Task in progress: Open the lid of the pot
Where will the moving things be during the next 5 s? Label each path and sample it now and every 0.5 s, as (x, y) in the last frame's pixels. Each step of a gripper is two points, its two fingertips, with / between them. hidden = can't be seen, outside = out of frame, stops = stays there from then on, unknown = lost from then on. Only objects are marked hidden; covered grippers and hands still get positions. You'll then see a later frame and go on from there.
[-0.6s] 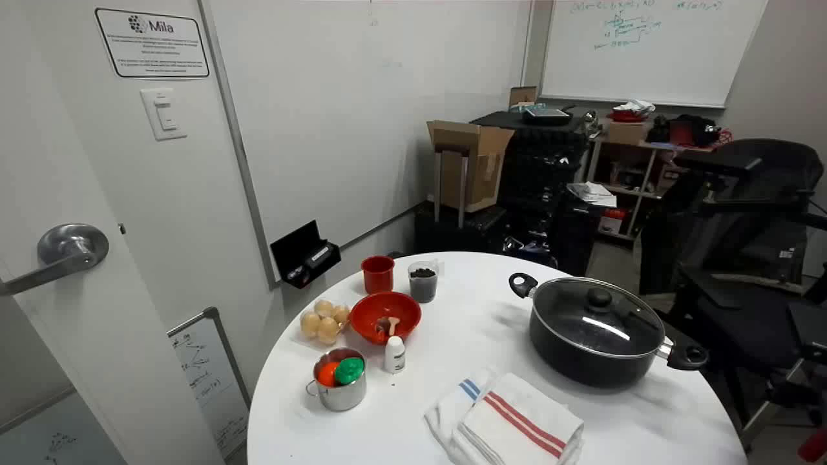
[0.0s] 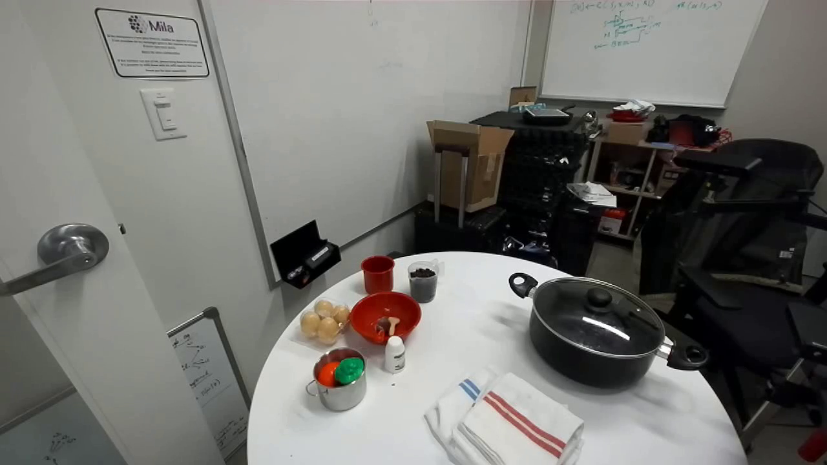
gripper: outside (777, 85)/(797, 101) (705, 158)/(716, 172) (650, 204)/(650, 220) (629, 236)/(619, 254) (622, 258)/(610, 277) (613, 280)/(602, 300) (614, 289)/(602, 309) (609, 285)/(595, 303) (606, 287)/(591, 306) (602, 295)/(592, 307)

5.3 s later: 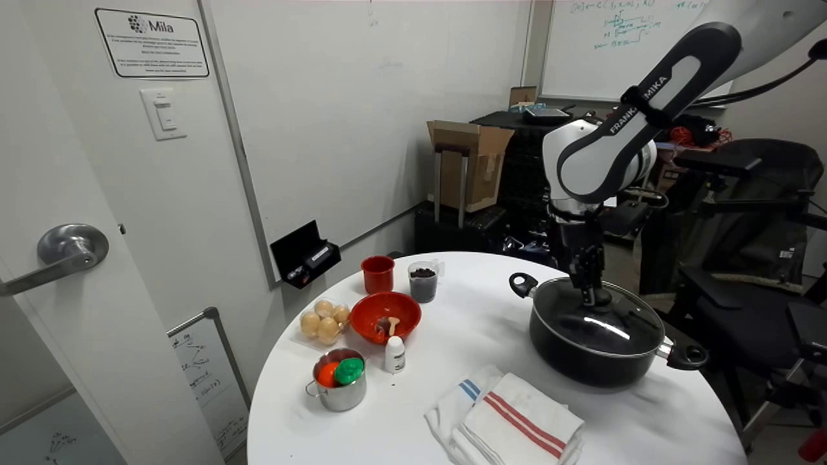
glass pot lid with black knob: (598, 316) (598, 312) (593, 298) (579, 289) (558, 289) (541, 299) (534, 312) (524, 346) (517, 388) (508, 410) (504, 415)
gripper: (599, 294)/(591, 304) (598, 292)/(590, 302) (597, 274)/(588, 283) (581, 263)/(575, 273) (553, 259)/(553, 274) (526, 271)/(534, 289) (520, 279)/(532, 298) (511, 311)/(523, 331) (503, 354)/(515, 375) (495, 377)/(506, 399) (489, 382)/(500, 404)

